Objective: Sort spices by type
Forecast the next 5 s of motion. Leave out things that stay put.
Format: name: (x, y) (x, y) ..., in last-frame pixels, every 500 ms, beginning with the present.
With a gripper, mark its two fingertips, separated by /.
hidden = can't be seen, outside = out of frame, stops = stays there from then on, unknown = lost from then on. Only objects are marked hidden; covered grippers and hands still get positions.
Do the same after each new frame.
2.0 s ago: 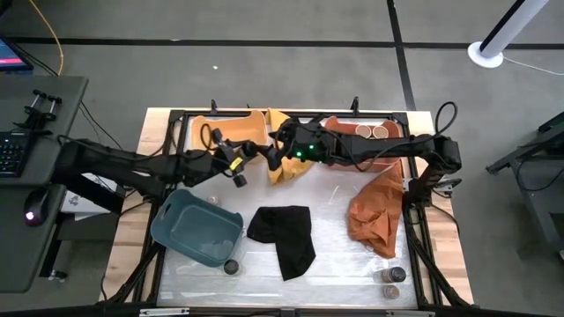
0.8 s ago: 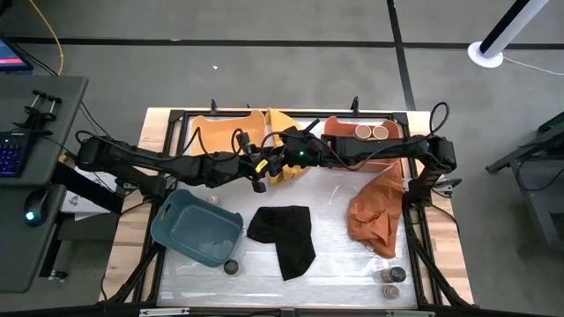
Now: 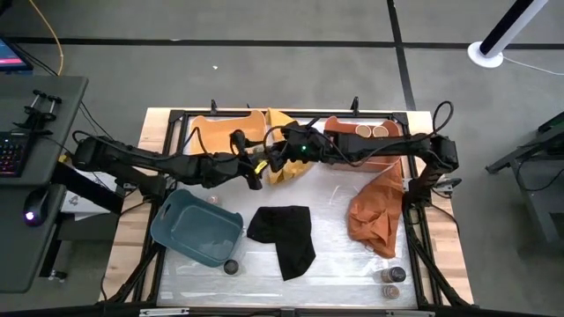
black-capped jar of light spice: hidden (256, 138) hidden hidden hidden hidden hidden (268, 151) stops
yellow-orange plastic bin: (229, 138) (229, 138) (229, 138) (229, 140) (243, 141) stops
robot's left gripper: (266, 141)/(272, 158) (223, 141)/(234, 154) (216, 145)/(228, 157) (222, 155)/(232, 168) (222, 155)/(232, 168) (222, 155)/(232, 168) (222, 155)/(232, 168) (221, 154)/(231, 166) (242, 181)/(243, 198) (244, 211)/(235, 229) (250, 256)/(238, 275)
robot's right gripper: (265, 152)/(272, 146) (262, 135)/(269, 131) (245, 129)/(252, 122) (253, 140)/(261, 133) (262, 155)/(269, 147) (261, 151)/(270, 144) (259, 150)/(269, 140) (251, 128)/(261, 117) (276, 165)/(282, 149) (309, 197)/(317, 180) (331, 240)/(342, 227)

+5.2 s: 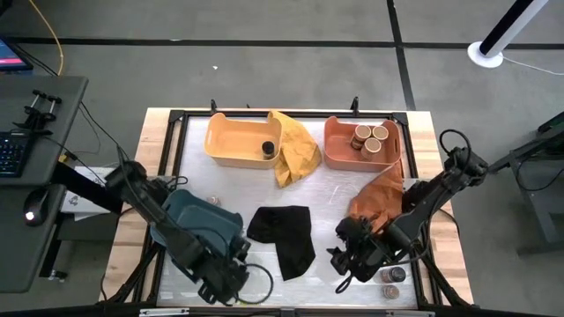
black-capped jar of green herbs: hidden hidden hidden hidden hidden (268, 197) (253, 138) (254, 147) hidden hidden hidden
robot's left gripper: (245, 263)/(234, 281) (237, 261)/(227, 279) (237, 260)/(227, 278) (237, 260)/(228, 278) (238, 267)/(233, 277) (257, 172)/(258, 184) (243, 127)/(246, 135) (248, 138)/(250, 146) (255, 146)/(255, 155) (256, 144)/(255, 156) (254, 140)/(254, 154)
robot's right gripper: (328, 250)/(337, 237) (323, 247)/(333, 234) (322, 247)/(332, 235) (322, 247)/(332, 235) (322, 247)/(332, 234) (320, 241)/(329, 228) (314, 219)/(326, 209) (316, 214)/(328, 205) (324, 199)/(336, 189) stops

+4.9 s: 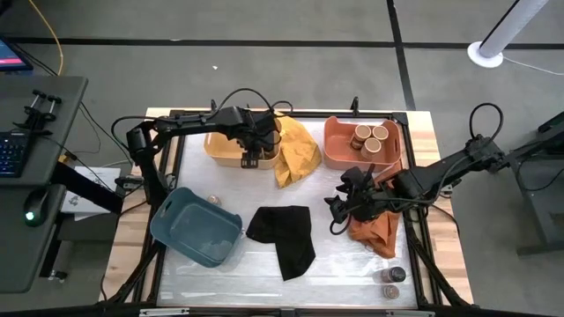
robot's left gripper: (255, 142)/(255, 155) (250, 127)/(253, 141) (277, 137)/(282, 149) (292, 126)/(295, 140) (293, 126)/(297, 140) (292, 132)/(292, 147) (287, 131)/(285, 147) (287, 135)/(285, 151) stops
robot's right gripper: (325, 199)/(336, 189) (331, 195)/(341, 185) (364, 245)/(375, 236) (405, 276)/(406, 275) (402, 279)/(402, 279) (403, 272)/(403, 272) (401, 274)/(401, 274) (403, 276)/(403, 276) (395, 275)/(395, 275) (369, 253)/(369, 253) (345, 222)/(345, 222)

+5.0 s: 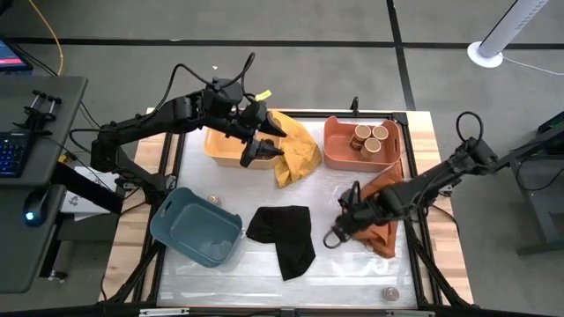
black-capped jar of red spice: hidden (323, 200) (323, 200) (323, 200) (323, 200) (323, 200) (323, 200) hidden hidden hidden (252, 129)
robot's left gripper: (286, 137)/(284, 153) (287, 143)/(284, 160) (289, 149)/(286, 166) (321, 186)/(318, 202) (325, 187)/(324, 202) (331, 189)/(331, 204) (327, 188)/(326, 203) (327, 190)/(327, 205) (330, 195)/(330, 210) (331, 183)/(332, 193) (256, 109)/(262, 116)
robot's right gripper: (345, 222)/(345, 222) (322, 193)/(322, 193) (316, 168)/(316, 168) (370, 151)/(370, 151) (361, 166)/(361, 166) stops

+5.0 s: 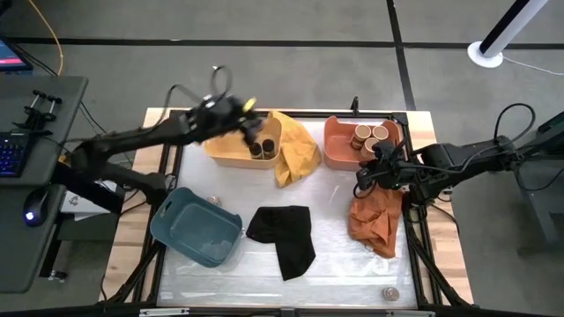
black-capped jar of red spice: (252, 129) hidden (230, 156) stops
robot's left gripper: (256, 109)/(262, 116) (229, 125)/(236, 130) (242, 138)/(248, 142) (240, 139)/(249, 145) (239, 137)/(251, 144) (239, 133)/(251, 140) (233, 129)/(243, 138) (221, 145)/(231, 153) (226, 150)/(234, 159) (223, 157)/(232, 167) (226, 147)/(235, 157)
robot's right gripper: (359, 164)/(359, 164) (359, 160)/(359, 160) (358, 160)/(358, 160) (358, 160)/(358, 160) (358, 160)/(358, 160) (359, 160)/(359, 160) (349, 158)/(349, 157) (326, 153)/(326, 153) (326, 135)/(326, 135) (332, 115)/(332, 115) (337, 101)/(337, 101)

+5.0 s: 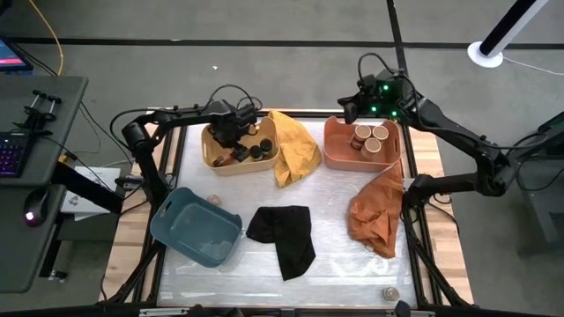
black-capped jar of red spice: (227, 158) (226, 157) (227, 158) (227, 157) (227, 157) (228, 158) (228, 152) (236, 129) (259, 93) (281, 58) (286, 59)
robot's left gripper: (226, 147)/(235, 157) (226, 132)/(236, 140) (228, 149)/(239, 156) (230, 144)/(240, 151) (232, 145)/(240, 152) (231, 151)/(239, 158) (236, 147)/(238, 150) (234, 127)/(237, 130) (250, 99)/(253, 101) (275, 45)/(276, 46) (281, 43)/(282, 44)
robot's right gripper: (337, 101)/(337, 101) (337, 99)/(337, 99) (337, 99)/(337, 99) (337, 99)/(337, 99) (337, 99)/(337, 99) (337, 99)/(337, 99) (337, 99)/(337, 99) (337, 99)/(337, 99) (331, 94)/(331, 94) (315, 78)/(318, 72) (291, 80)/(294, 71)

